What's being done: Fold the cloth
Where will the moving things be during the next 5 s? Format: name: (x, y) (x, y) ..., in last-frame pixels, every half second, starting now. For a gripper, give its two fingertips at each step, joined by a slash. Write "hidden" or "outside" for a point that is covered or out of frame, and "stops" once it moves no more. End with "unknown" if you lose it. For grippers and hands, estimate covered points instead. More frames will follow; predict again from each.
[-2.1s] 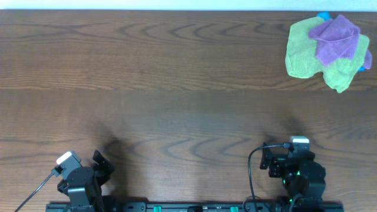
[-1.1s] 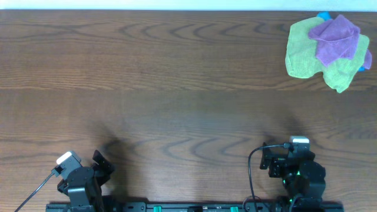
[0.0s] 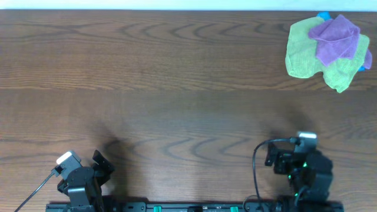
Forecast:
purple cloth: (336, 39) (336, 39) (336, 39) (336, 39) (336, 39) (336, 39) (335, 40) (334, 41) (312, 53) (286, 67) (259, 81)
robot's right gripper: (270, 141)/(301, 144) (304, 97)/(339, 107) (327, 60)/(359, 73) (336, 51)/(368, 65) (352, 31)/outside (340, 25)/(357, 42) (328, 32)/(342, 47) (333, 43)/(333, 43) (331, 39)/(331, 39) (284, 65)/(284, 65) (241, 78)/(241, 78)

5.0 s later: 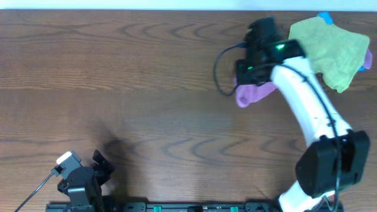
purple cloth: (259, 81) (228, 83) (207, 88) (201, 90) stops
robot's left gripper: (78, 164)/(102, 148) (78, 164)/(102, 148) (78, 164)/(102, 148) (78, 164)/(102, 148) (78, 164)/(102, 148) (78, 164)/(102, 148) (86, 161)/(107, 145) (97, 158)/(116, 144) (112, 142)/(129, 133) (123, 132)/(139, 124) (131, 128)/(146, 119)
robot's right gripper: (241, 78)/(241, 78) (193, 94)/(193, 94) (161, 111)/(177, 104) (165, 104)/(185, 94) (168, 108)/(185, 98) (163, 114)/(179, 103) (164, 113)/(178, 102) (166, 111)/(177, 101) (177, 104)/(177, 104) (177, 101)/(177, 101) (179, 93)/(179, 93)

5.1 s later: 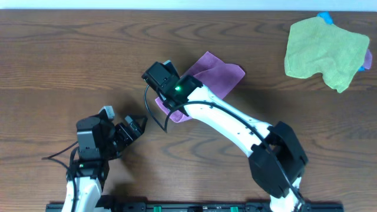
purple cloth: (203, 88) (204, 88) (206, 88) (212, 105) (217, 116) (220, 122) (221, 125) stops
robot's left gripper: (132, 126)/(146, 116) (137, 120)/(146, 107) (137, 111)/(145, 97) (135, 108)/(146, 96) (138, 109)/(148, 98) (139, 109)/(149, 98) (136, 108)/(146, 98) (138, 112)/(148, 102) stops
robot's right gripper: (182, 92)/(182, 92) (188, 91)/(188, 91) (213, 104)/(213, 104) (225, 114)/(225, 114) (244, 147)/(244, 147) (253, 156)/(260, 157) (230, 137)/(254, 142) (230, 93)/(252, 95) (227, 92)/(245, 92) (227, 94)/(243, 94) (229, 98)/(242, 97)

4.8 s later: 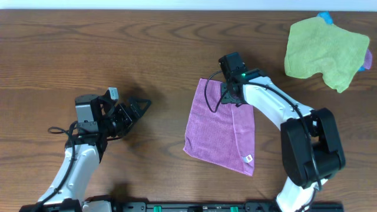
purple cloth: (221, 125) (221, 125) (222, 125) (224, 126) (227, 126) (234, 126) (240, 127) stops
robot's left gripper: (139, 113)/(149, 103) (140, 113)/(150, 103) (140, 113)/(150, 103) (140, 113)/(150, 103) (137, 112)/(147, 102) (136, 112)/(146, 102) (136, 111)/(145, 101) (139, 101)/(152, 92) (139, 103)/(153, 94) (138, 103)/(152, 94) (134, 102)/(148, 93)
robot's right gripper: (227, 96)/(242, 96) (233, 99)/(238, 99) (240, 99)/(240, 99) (250, 99)/(250, 99) (265, 102)/(265, 102) (281, 104)/(281, 104) (286, 107)/(302, 108) (264, 89)/(274, 91) (234, 87)/(234, 87) (227, 86)/(227, 86) (224, 83)/(224, 83)

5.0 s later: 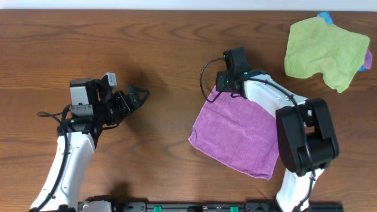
purple cloth: (242, 127) (241, 126) (226, 112) (214, 99) stops
robot's left gripper: (134, 102)/(148, 93) (129, 102)/(142, 91) (118, 101)/(131, 89) (117, 101)/(129, 89) (115, 104)/(130, 92) (130, 103)/(147, 94) (137, 113)/(153, 102) (157, 130)/(170, 116) (167, 126)/(178, 111) (177, 126)/(187, 111) (181, 127)/(191, 113)
robot's right gripper: (224, 83)/(224, 83) (222, 80)/(222, 80) (194, 70)/(194, 70) (177, 68)/(180, 68) (202, 50)/(210, 49) (271, 61)/(274, 60) (270, 133)/(279, 135) (259, 131)/(273, 139) (253, 124)/(265, 133) (251, 120)/(262, 128) (250, 124)/(260, 133)

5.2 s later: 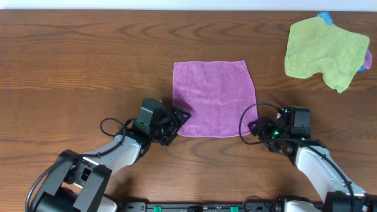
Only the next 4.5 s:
purple cloth: (214, 99) (214, 99) (213, 104) (212, 109) (212, 112) (213, 108) (213, 102) (214, 96) (215, 93) (214, 91)
robot's left gripper: (181, 128)/(190, 115) (183, 127)/(190, 118) (186, 126)/(186, 125) (186, 129)/(186, 129) (183, 138)/(183, 137) (182, 130)/(182, 130) (179, 113)/(179, 112) (181, 92)/(182, 92) (178, 84)/(179, 84) (180, 77)/(181, 77)
robot's right gripper: (250, 125)/(259, 134) (249, 122)/(258, 131) (247, 126)/(247, 126) (241, 134)/(241, 134) (243, 140)/(243, 140) (245, 124)/(245, 124) (247, 114)/(247, 114) (250, 104)/(250, 104) (249, 97)/(249, 97) (247, 85)/(247, 85)

